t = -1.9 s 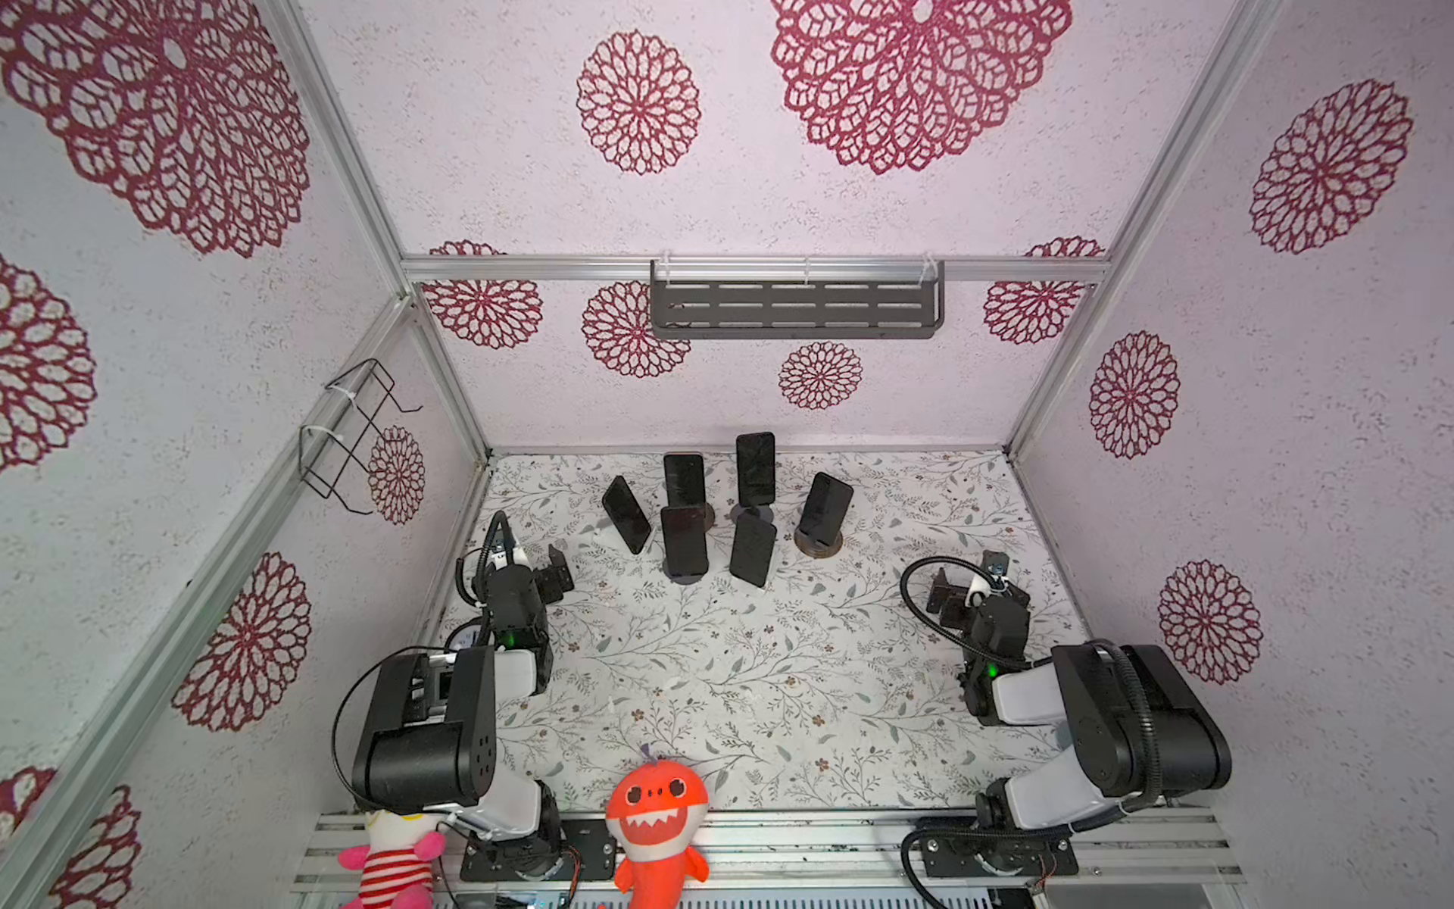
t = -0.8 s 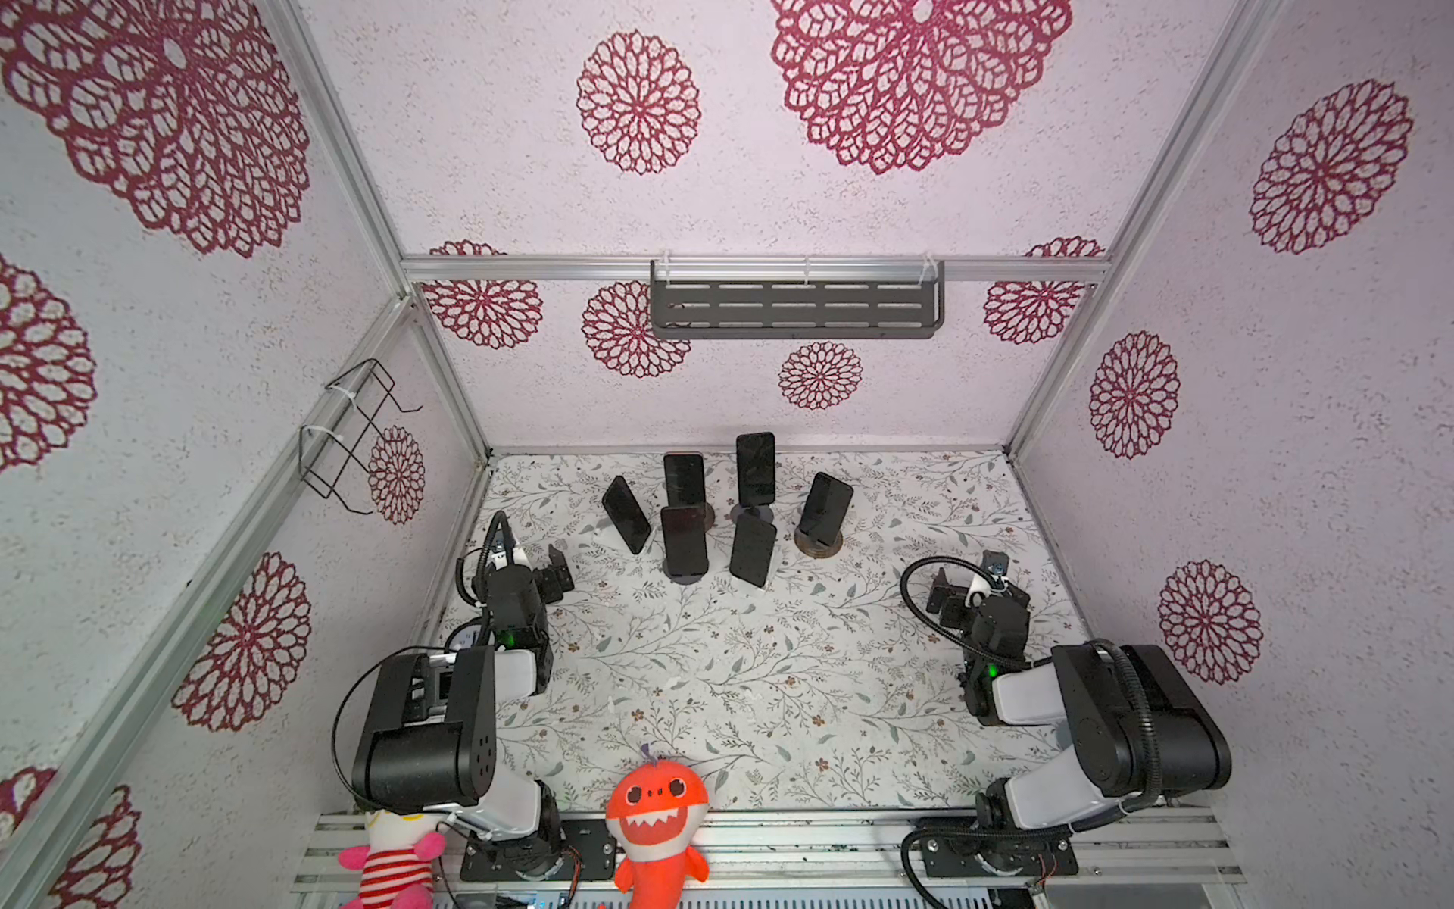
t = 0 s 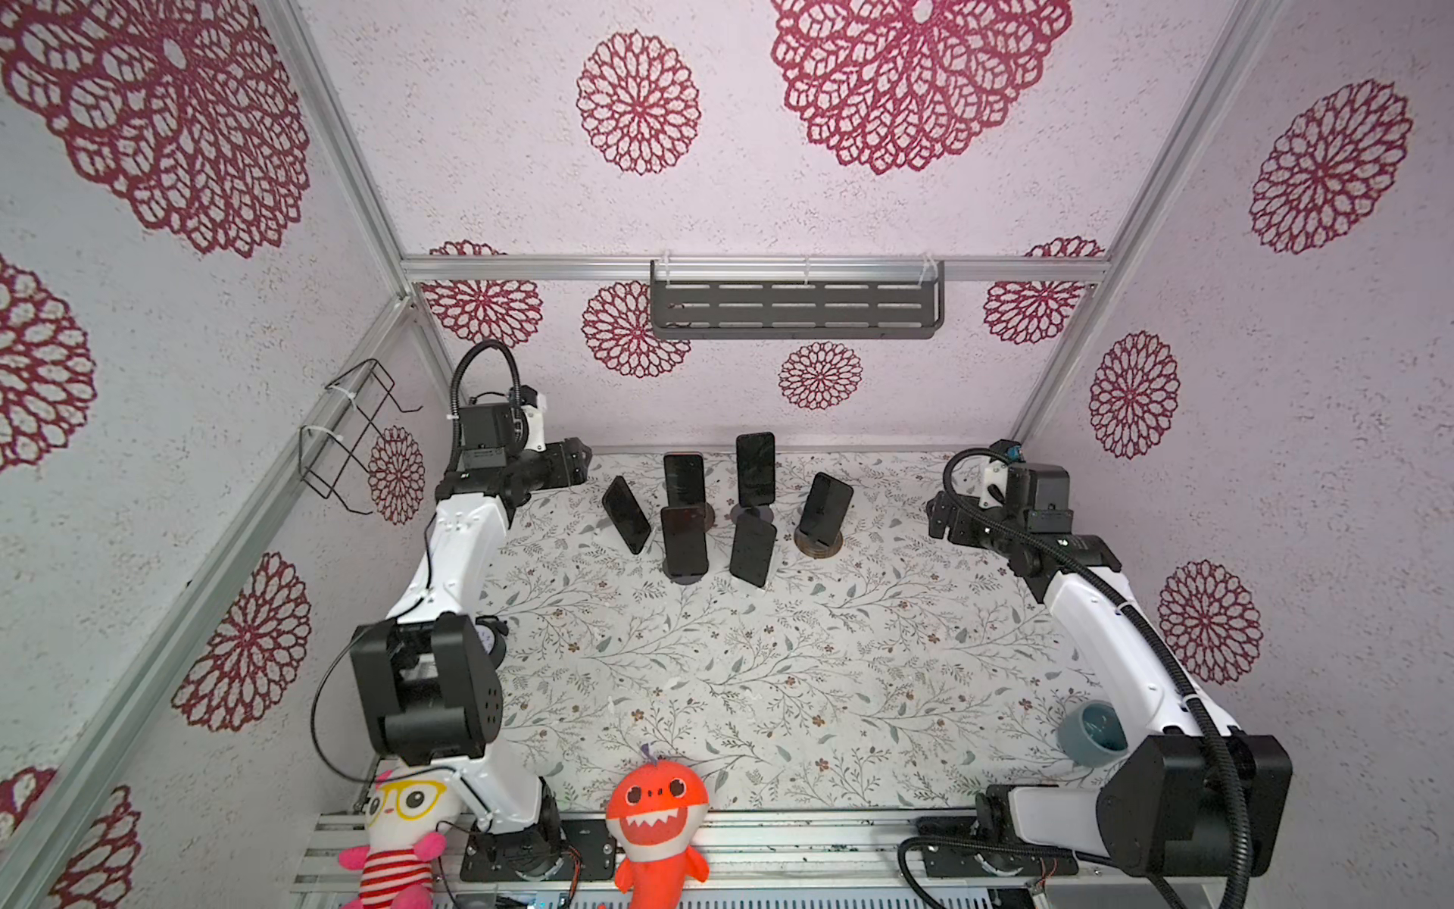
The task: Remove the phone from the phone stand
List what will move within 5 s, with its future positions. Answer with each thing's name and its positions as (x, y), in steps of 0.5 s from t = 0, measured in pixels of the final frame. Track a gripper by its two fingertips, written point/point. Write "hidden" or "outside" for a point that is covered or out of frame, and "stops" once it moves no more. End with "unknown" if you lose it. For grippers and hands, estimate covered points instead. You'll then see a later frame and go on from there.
black phone: (625, 514) (625, 514) (625, 514) (609, 485) (617, 514) (669, 597) (695, 599) (699, 593) (701, 592) (745, 582) (902, 582)
robot's left gripper: (547, 458)/(588, 453) (595, 489)/(618, 486) (614, 502)/(619, 501) (605, 493)/(610, 493) (595, 491)/(601, 490) (659, 585)/(663, 584) (675, 577)/(679, 575) (678, 571)/(682, 569) (681, 568)/(684, 567) (669, 565)/(696, 552) (631, 541)/(668, 528)
robot's right gripper: (929, 506)/(984, 515) (909, 555)/(959, 563) (913, 565)/(965, 573) (906, 564)/(956, 568) (826, 548)/(869, 527) (710, 597)/(744, 551) (674, 607)/(705, 563) (678, 619)/(711, 581) (686, 611)/(711, 584) (725, 597)/(757, 576) (877, 593)/(919, 582)

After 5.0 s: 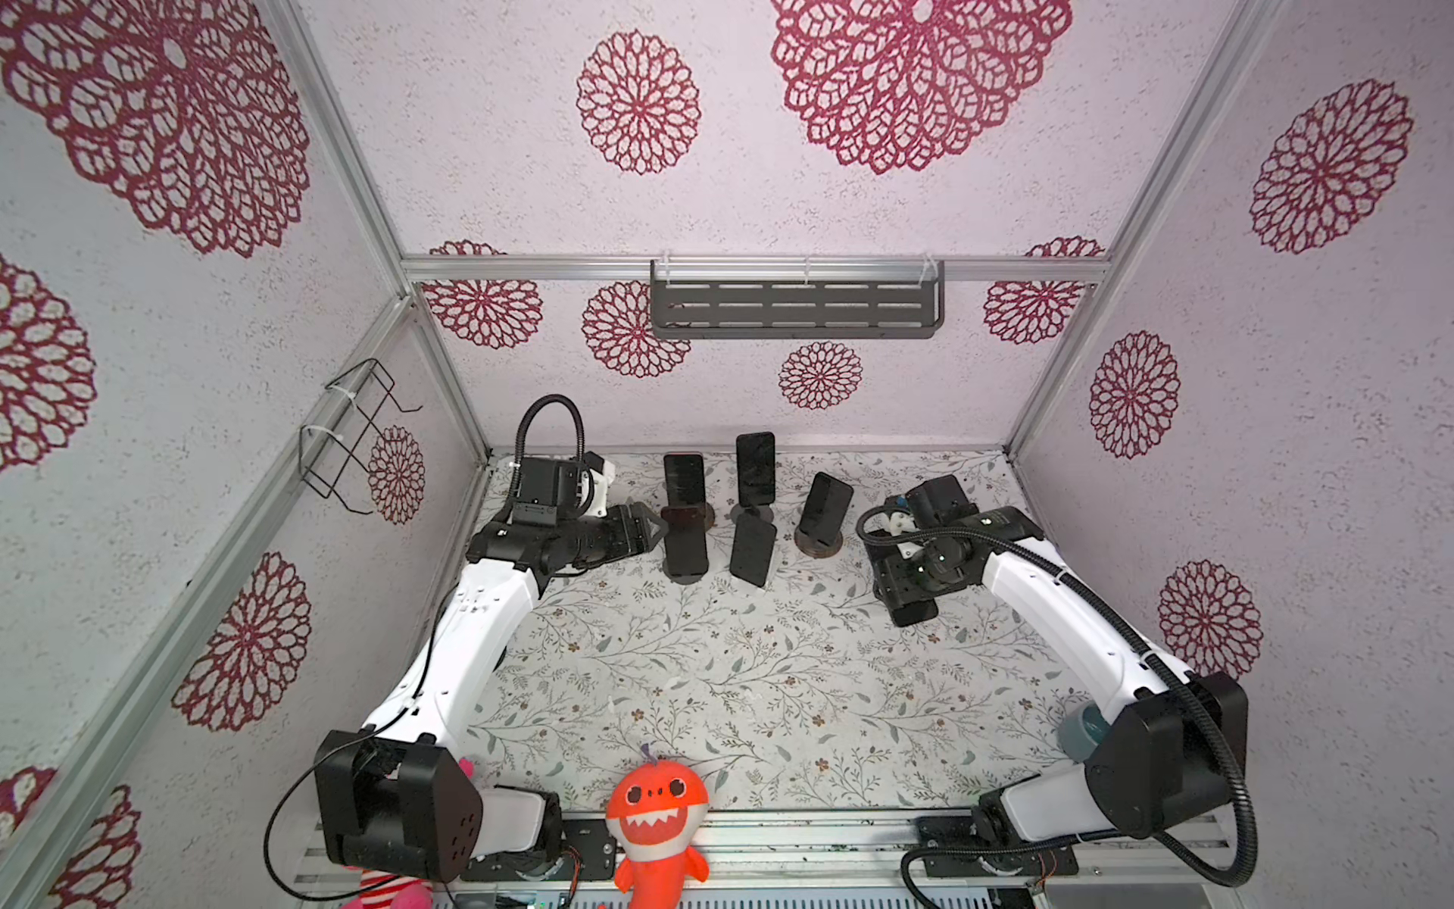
black phone: (902, 582) (950, 605) (945, 623) (943, 634) stops
robot's left gripper: (631, 541)/(668, 528) (631, 543)/(669, 529) (632, 541)/(670, 527) (643, 531)/(679, 517) (646, 522)/(685, 506) (644, 518)/(688, 505) (642, 503)/(694, 500) (652, 517)/(707, 514) (659, 523)/(703, 520) stops
robot's right gripper: (877, 593)/(919, 582) (927, 616)/(969, 614) (924, 653)/(965, 652) (921, 648)/(962, 646) (921, 645)/(962, 643) (919, 640)/(964, 638) (935, 568)/(985, 574) (937, 559)/(988, 568) (937, 559)/(988, 569) (928, 559)/(975, 566) (784, 577)/(813, 563)

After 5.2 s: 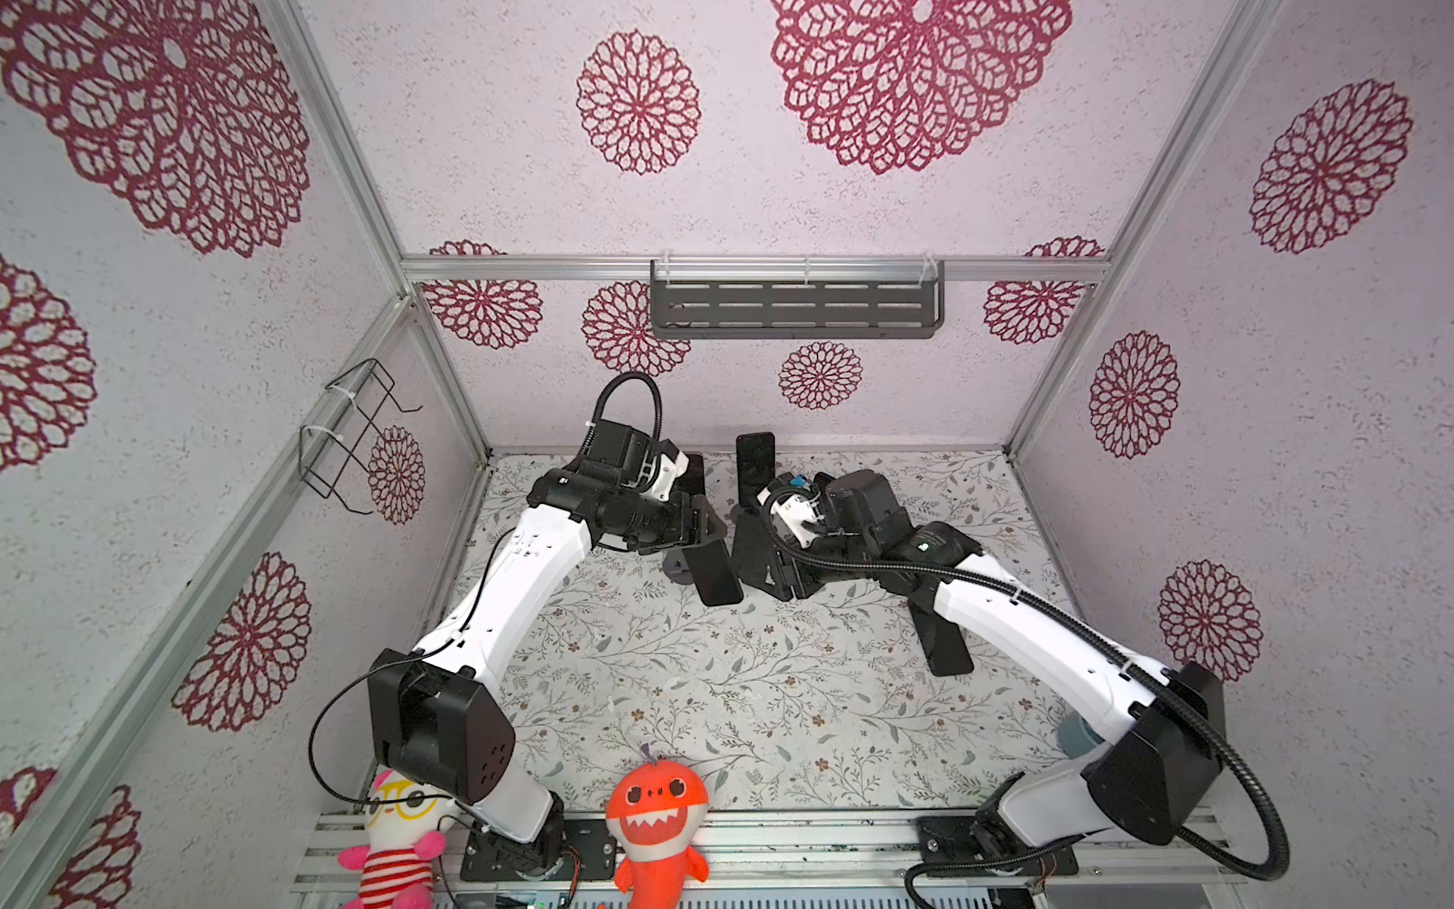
black phone: (709, 561) (729, 566) (753, 559) (793, 543) (792, 548) (801, 549) (835, 558) (879, 587) (884, 627) (897, 633) (900, 636)
robot's left gripper: (688, 539)/(725, 532) (709, 544)/(741, 534) (706, 550)/(738, 535) (744, 553)/(752, 548) (771, 543)/(771, 542) (776, 545)/(776, 544) (818, 549)/(821, 547) (871, 607)/(875, 605) (876, 625)/(881, 623) (888, 632)/(892, 629) (883, 640)/(896, 631)
robot's right gripper: (743, 576)/(764, 563) (731, 567)/(741, 561) (753, 560)/(756, 559) (802, 547)/(803, 547) (798, 545)/(798, 546) (796, 542)/(799, 544) (884, 539)/(906, 546) (982, 603)/(984, 604) (983, 613)/(985, 614) (983, 630)/(984, 630) (978, 627)/(980, 627)

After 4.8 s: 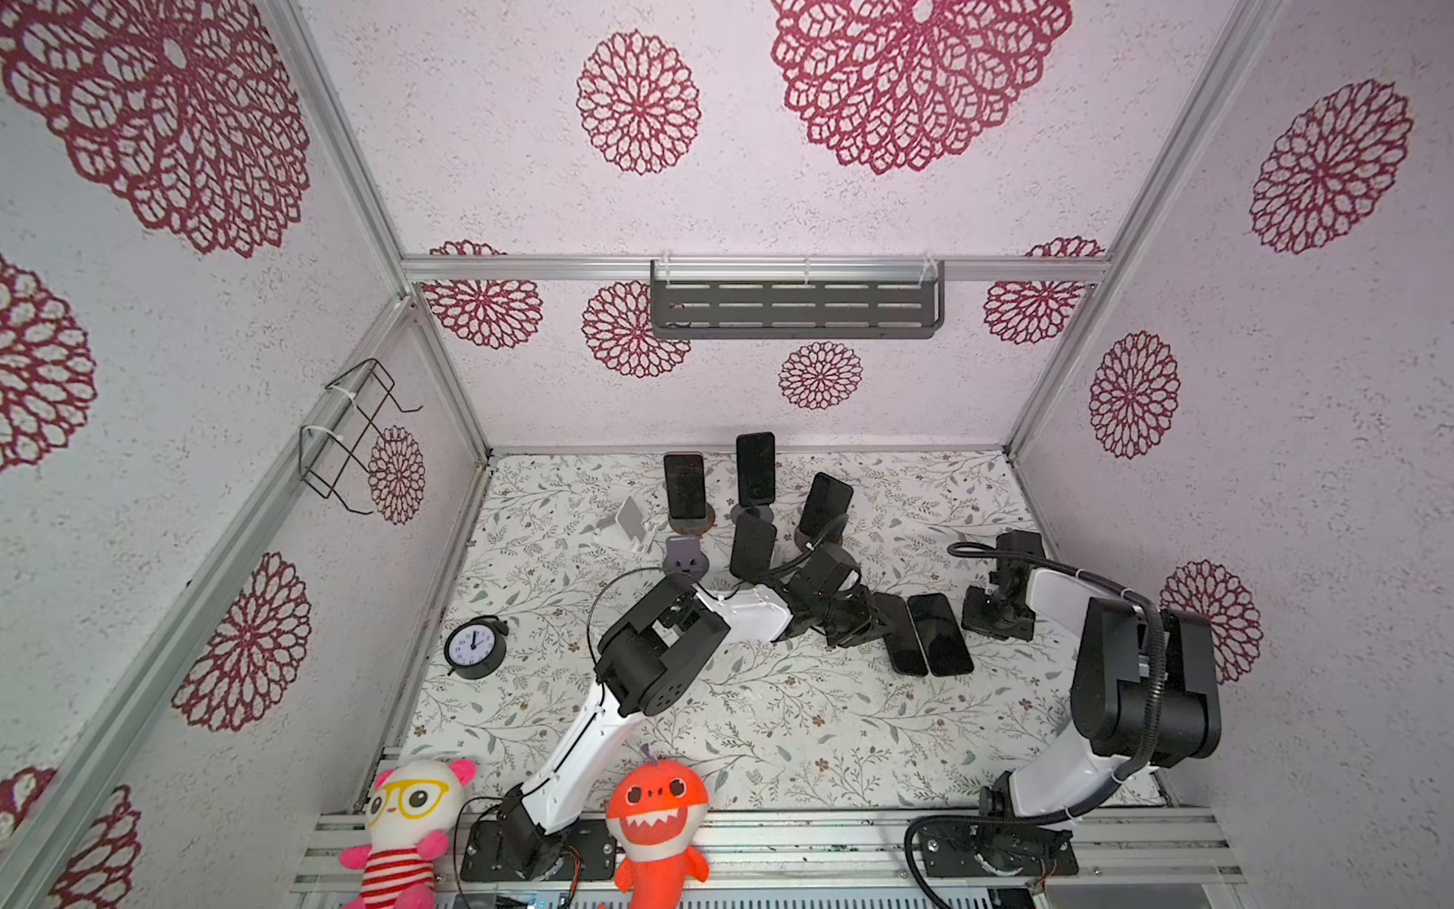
black phone: (825, 507) (825, 507) (825, 507) (825, 507) (825, 507) (825, 507) (825, 507) (825, 507) (826, 506) (837, 512) (843, 532)
robot's left gripper: (888, 633)/(895, 628) (880, 640)/(902, 627) (866, 639)/(902, 624) (852, 589)/(889, 586) (700, 546)/(735, 539) (679, 572)/(718, 570) (687, 566)/(726, 564) (695, 559)/(733, 559) (699, 558)/(737, 557) (709, 535)/(748, 537) (771, 518)/(797, 535)
robot's right gripper: (979, 628)/(981, 628) (974, 624)/(976, 625) (970, 628)/(972, 629) (950, 586)/(952, 586) (855, 553)/(878, 548) (855, 508)/(871, 501) (842, 498)/(855, 492) (838, 496)/(848, 491) (841, 496)/(846, 493) (853, 501)/(857, 499) (868, 527)/(871, 524)

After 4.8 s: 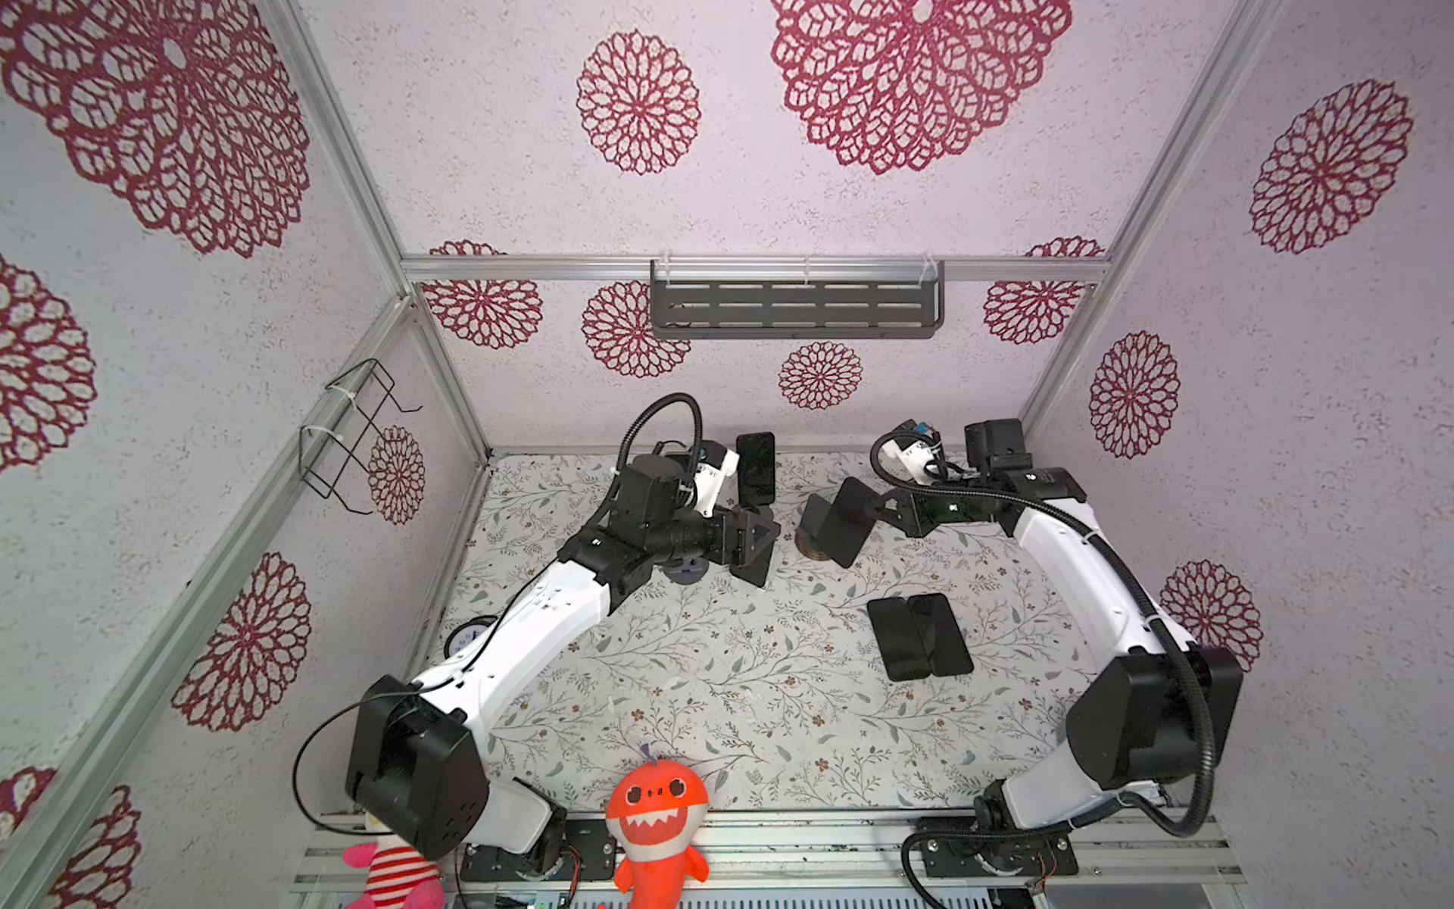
black phone: (847, 520) (837, 549) (826, 567) (819, 564) (824, 571) (841, 588) (851, 611) (855, 633) (863, 639) stops
robot's left gripper: (745, 520)/(779, 530) (791, 532)/(800, 544) (802, 543)/(807, 562) (808, 566)/(808, 570) (806, 572)/(807, 575) (861, 579)/(866, 581) (840, 624)/(845, 623) (846, 642)/(852, 640) (855, 642)/(861, 639) (859, 641)/(864, 638) (848, 650)/(872, 640)
robot's right gripper: (867, 509)/(872, 507) (866, 548)/(868, 544) (850, 550)/(850, 546) (845, 541)/(846, 537) (853, 539)/(858, 524) (942, 552)/(961, 553) (974, 600)/(976, 601) (973, 611)/(975, 611) (972, 616)/(974, 616) stops

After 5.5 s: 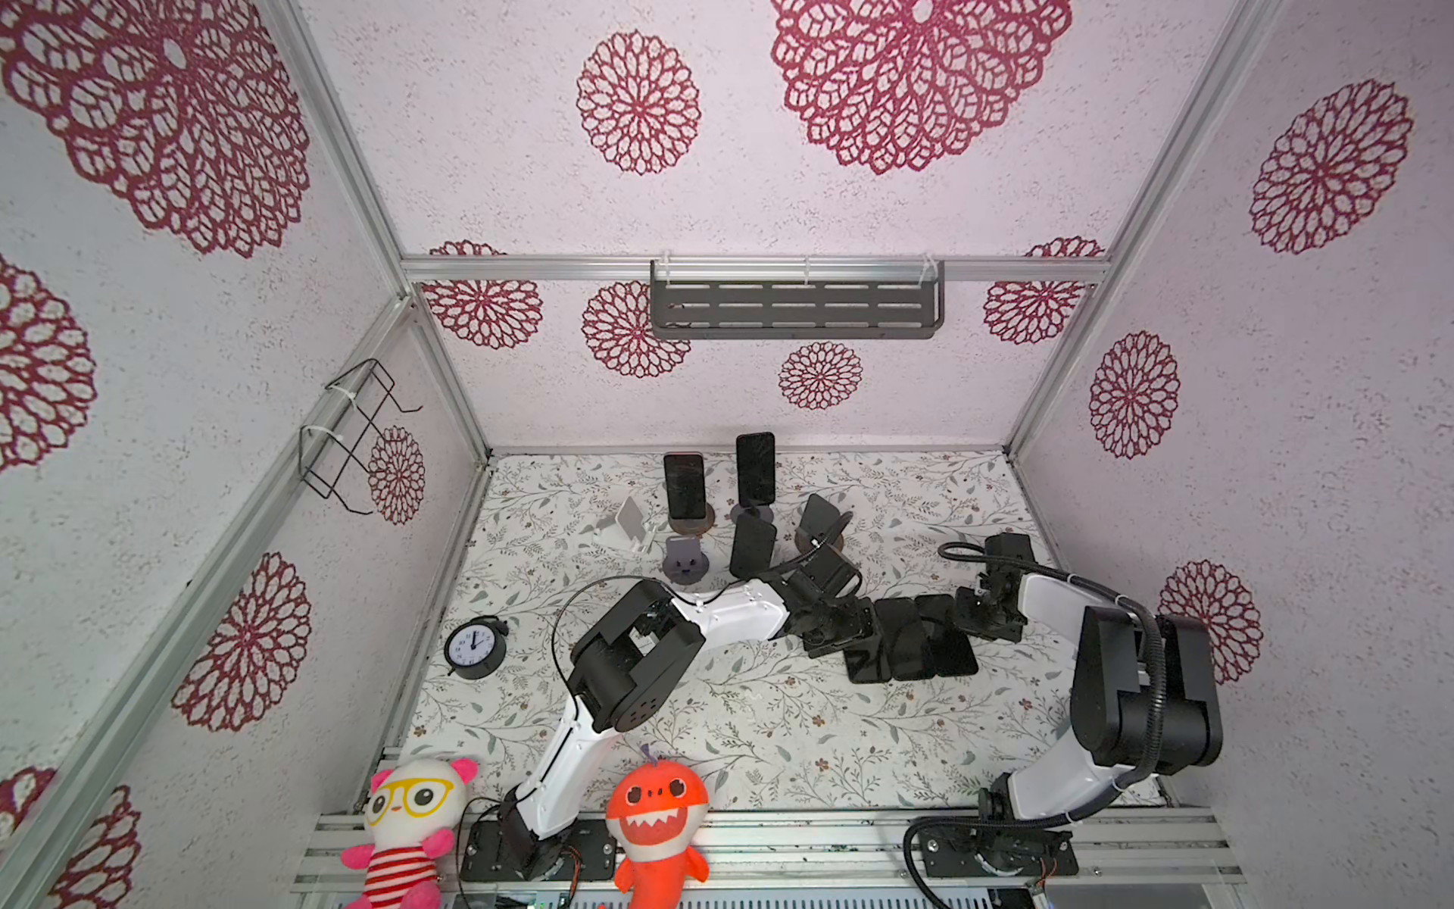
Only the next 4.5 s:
robot's left gripper: (841, 646)/(882, 633) (830, 641)/(873, 632) (826, 600)/(875, 599) (726, 552)/(780, 548) (653, 584)/(708, 583) (645, 601)/(701, 601) (661, 599)/(711, 599) (666, 599)/(714, 600) (673, 591)/(720, 592) (696, 557)/(736, 571)
robot's right gripper: (967, 627)/(969, 627) (972, 602)/(974, 602) (964, 565)/(976, 567) (878, 548)/(898, 544) (791, 557)/(818, 543) (765, 547)/(785, 536) (759, 541)/(772, 533) (762, 534)/(768, 531) (766, 536)/(771, 534) (796, 529)/(801, 526)

